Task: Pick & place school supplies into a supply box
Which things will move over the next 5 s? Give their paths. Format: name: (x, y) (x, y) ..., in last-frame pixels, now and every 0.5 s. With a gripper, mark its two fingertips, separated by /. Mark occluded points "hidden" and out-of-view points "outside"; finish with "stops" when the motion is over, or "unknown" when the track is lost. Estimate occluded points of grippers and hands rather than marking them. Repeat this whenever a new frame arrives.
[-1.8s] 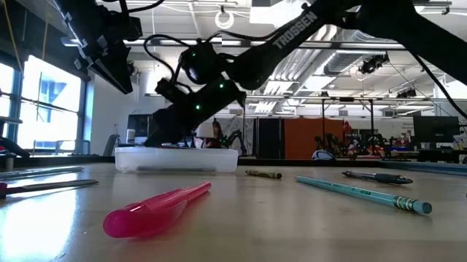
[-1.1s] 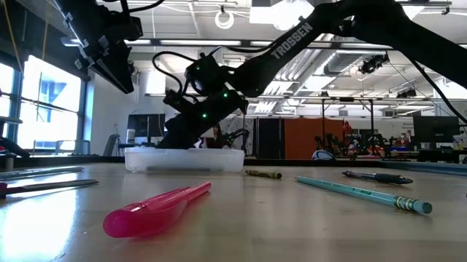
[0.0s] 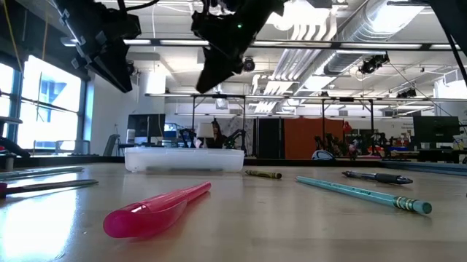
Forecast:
robot's left gripper: (128, 91)/(132, 89) (129, 81)/(133, 78) outside outside outside outside outside outside outside outside outside
robot's right gripper: (198, 89)/(201, 91) (212, 84)/(215, 82) (238, 59)/(240, 58) (238, 61)/(240, 60) (233, 62)/(235, 61) (227, 59)/(230, 59) (226, 59)/(229, 59) (221, 56)/(224, 56) (221, 61)/(224, 60) (215, 87)/(217, 86) (210, 84)/(212, 83)

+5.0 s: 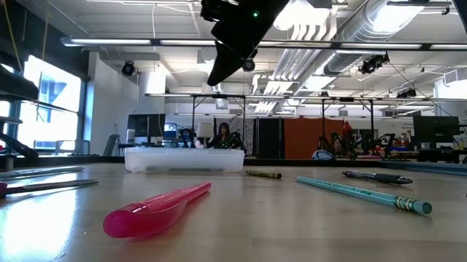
robot's left gripper: outside outside outside outside (2, 167)/(4, 167) outside/(7, 169) (24, 134)/(34, 134) (2, 83)/(7, 78) outside outside outside

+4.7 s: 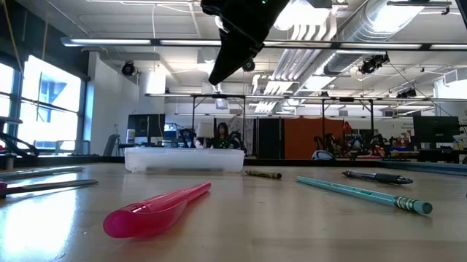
orange pencil: (29, 171) (29, 171) (29, 171) (29, 171) (29, 171) (28, 171) (18, 166) (45, 114) (95, 109) (148, 119) (172, 138)
teal pencil: (33, 173) (33, 173) (33, 173) (33, 173) (34, 173) (51, 175) (57, 176) stops
robot's left gripper: outside outside outside outside outside (4, 180)/(5, 180) (24, 171)/(27, 172) (84, 112)/(87, 111) (131, 102)/(133, 102) (189, 127)/(191, 126) (193, 152)/(196, 152)
robot's right gripper: (212, 82)/(213, 82) (209, 80)/(210, 80) (206, 76)/(206, 78) (204, 75)/(204, 77) (204, 75)/(204, 77) (204, 75)/(204, 76) (203, 74)/(203, 76) (225, 87)/(224, 88) (237, 91)/(234, 92) stops

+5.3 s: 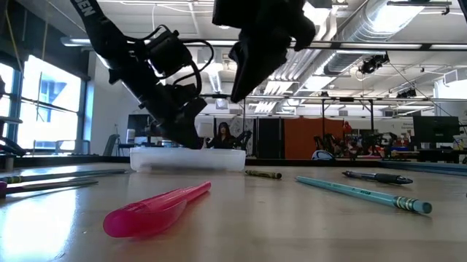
orange pencil: (182, 151) (186, 159) (188, 166) stops
yellow-green crayon: (263, 174) (263, 174) (263, 174) (263, 174) (263, 174) (263, 174) (259, 170) (247, 160) (236, 150) (206, 123) (188, 151)
robot's left gripper: (197, 150)/(201, 149) (205, 131)/(211, 130) (196, 88)/(200, 88) (170, 65)/(174, 64) (180, 68)/(182, 67) (180, 58)/(182, 57) stops
robot's right gripper: (238, 99)/(235, 100) (236, 111)/(237, 111) (245, 143)/(248, 141) (243, 160)/(249, 159) (256, 166)/(261, 164) (248, 156)/(253, 157) (253, 165)/(259, 165) (261, 177)/(265, 176) (260, 174)/(261, 173) (208, 123)/(208, 123) (188, 149)/(188, 149)

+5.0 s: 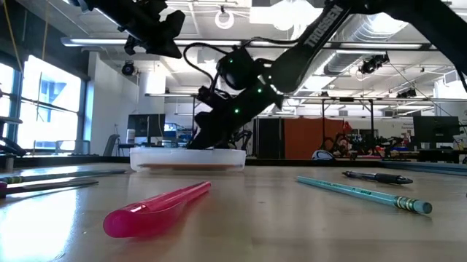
black pen: (377, 178) (377, 178) (377, 178) (377, 178) (377, 178) (379, 177) (379, 177) (320, 149) (232, 109) (210, 125) (201, 139)
robot's right gripper: (188, 149)/(188, 149) (182, 155)/(184, 154) (195, 103)/(200, 103) (285, 120)/(292, 120) (358, 121)/(367, 120) (388, 168)/(398, 165) (390, 196)/(399, 193) (332, 171)/(333, 171) (231, 109)/(231, 109) (208, 138)/(209, 138) (216, 156)/(217, 155)

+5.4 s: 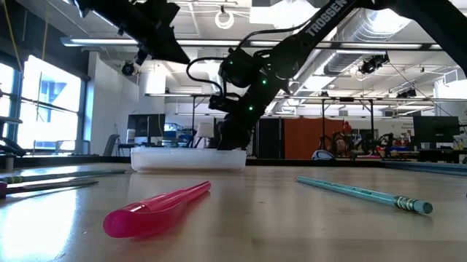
teal pencil: (58, 176) (58, 176) (58, 176) (58, 176) (58, 176) (58, 176) (58, 176) (65, 176) (68, 176) (63, 176) (57, 175)
robot's left gripper: (189, 64)/(190, 62) (95, 113)/(98, 112) (77, 84)/(79, 82) (51, 136)/(55, 136) (67, 144)/(69, 143) (71, 143)/(78, 142) (86, 172)/(98, 174) (88, 184)/(100, 186) (99, 185)/(111, 185) (105, 186)/(116, 185) (110, 175)/(112, 175)
robot's right gripper: (215, 157)/(217, 154) (194, 126)/(196, 122) (198, 117)/(200, 116) (196, 115)/(197, 114) (191, 112)/(192, 111) (184, 107)/(185, 107) (184, 107)/(185, 107) (184, 108)/(185, 108) (184, 108)/(185, 108) (184, 107)/(184, 107) (179, 97)/(179, 97)

